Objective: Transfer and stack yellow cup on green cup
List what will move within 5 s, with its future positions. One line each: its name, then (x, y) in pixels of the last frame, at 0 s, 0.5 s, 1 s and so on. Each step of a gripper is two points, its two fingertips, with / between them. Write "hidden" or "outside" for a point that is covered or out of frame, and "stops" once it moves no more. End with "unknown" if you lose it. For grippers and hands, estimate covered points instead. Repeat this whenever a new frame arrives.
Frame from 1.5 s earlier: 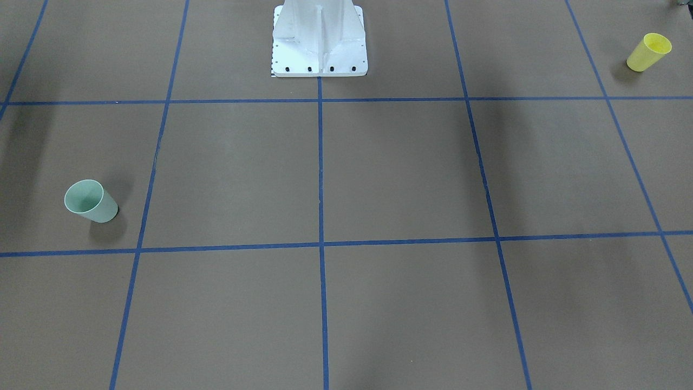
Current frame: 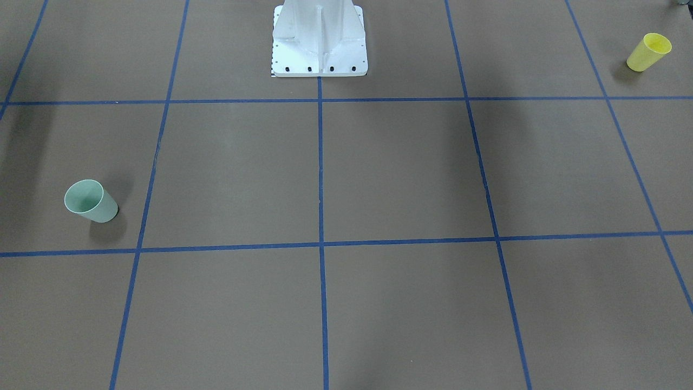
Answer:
robot's left gripper: outside outside outside outside (692, 78)/(683, 113) (663, 62)/(663, 97) (672, 41)/(683, 74) (655, 43)/(673, 71) (649, 48)/(667, 74) (645, 45)/(664, 70) (636, 42)/(655, 66)

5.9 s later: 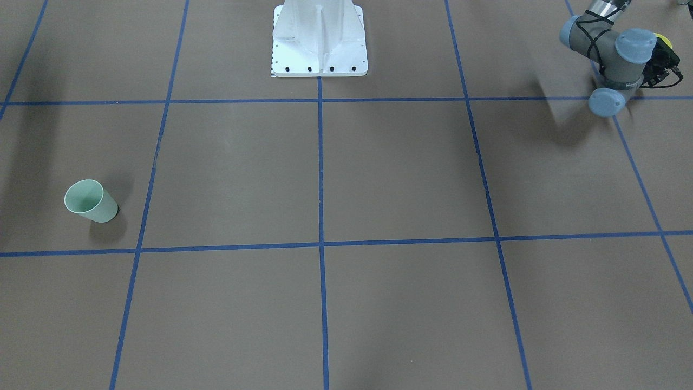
yellow cup: (649, 52) (649, 52) (649, 52) (652, 47) (656, 42) (658, 38) hidden hidden (681, 156) (646, 183) (556, 216)
robot's left gripper: (643, 38)/(663, 60) (644, 36)/(664, 58) (641, 37)/(662, 58) (640, 37)/(658, 55) (645, 35)/(661, 51) (655, 21)/(669, 39) (669, 18)/(679, 39) outside outside (656, 177)/(649, 207) (557, 221)/(536, 242)

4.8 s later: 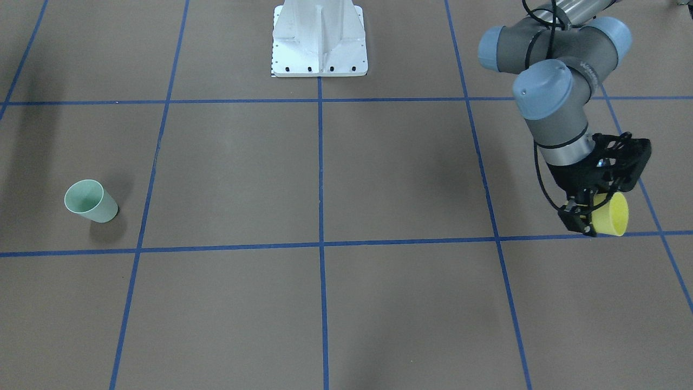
yellow cup: (605, 213) (486, 219) (414, 196) (348, 170) (307, 152) (298, 146) (290, 139) (288, 133) (298, 131) (305, 130) (304, 128)
robot's left gripper: (602, 208)/(587, 234) (495, 225)/(466, 235) (393, 199)/(359, 191) (339, 178)/(308, 163) (314, 168)/(287, 150) (307, 171)/(282, 152) (297, 161)/(276, 139) (289, 150)/(271, 125) (305, 150)/(289, 124) stops
robot's right gripper: outside outside outside outside (59, 175)/(12, 189) (155, 173)/(112, 192) (190, 175)/(149, 199) (224, 161)/(188, 186) (250, 148)/(216, 171) (270, 139)/(236, 161) (281, 134)/(249, 154)

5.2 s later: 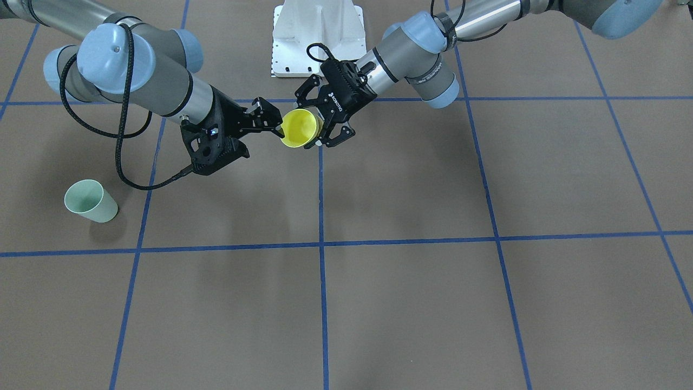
yellow cup: (303, 127) (299, 124) (294, 121) (292, 120) (292, 120) (292, 120) (292, 120) (293, 120) (285, 125) (259, 142) (234, 159)
robot's left gripper: (304, 145)/(289, 120) (298, 142)/(283, 116) (294, 140)/(279, 114) (293, 139)/(278, 113) (292, 139)/(277, 112) (292, 139)/(277, 112) (292, 138)/(277, 112) (291, 138)/(276, 112) (294, 139)/(272, 103) stops
robot's right gripper: (282, 136)/(250, 154) (282, 137)/(253, 154) (286, 135)/(259, 150) (288, 133)/(266, 145) (285, 133)/(272, 141) (285, 132)/(273, 139) (281, 134)/(273, 138) (278, 134)/(276, 135) (278, 132)/(276, 133) (269, 132)/(267, 133) (245, 148)/(243, 149)

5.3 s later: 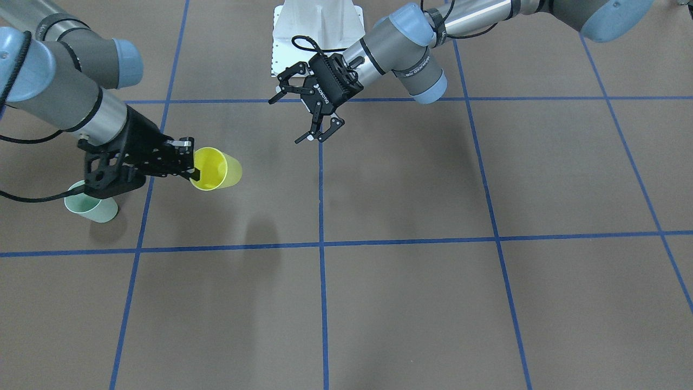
yellow cup: (217, 170) (163, 176) (110, 182) (57, 187) (68, 187) (77, 187) (81, 189) (84, 191) (85, 196) stops
robot's left gripper: (295, 140)/(272, 104) (312, 158)/(286, 125) (328, 172)/(300, 142) (331, 175)/(301, 145) (331, 175)/(301, 145) (331, 175)/(302, 145) (331, 175)/(302, 146) (332, 175)/(302, 146) (332, 175)/(303, 146) (350, 186)/(319, 158) (435, 227)/(398, 202)
robot's right gripper: (200, 176)/(199, 177) (103, 207)/(101, 207) (46, 199)/(43, 199) (32, 191)/(30, 192) (48, 188)/(46, 188) (52, 190)/(49, 191) (52, 193)/(50, 193) (59, 193)/(57, 193) (77, 194)/(48, 199) (72, 191)/(22, 199) (21, 193)/outside

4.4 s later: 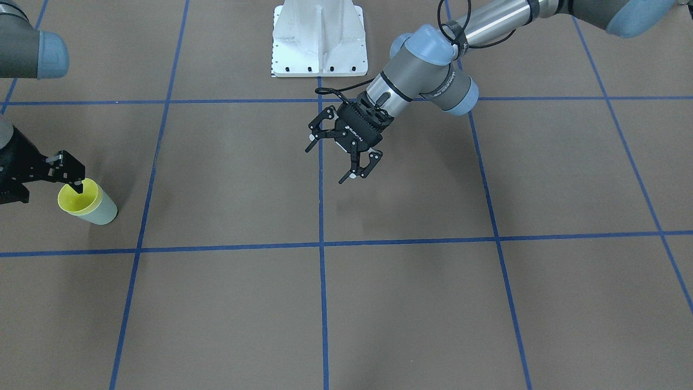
robot's left gripper: (340, 181)/(310, 152) (413, 217)/(378, 192) (511, 248)/(469, 226) (615, 238)/(571, 219) outside/(669, 195) outside outside outside outside outside outside
robot's right gripper: (80, 190)/(31, 199) (32, 194)/outside outside outside outside outside outside outside outside stops

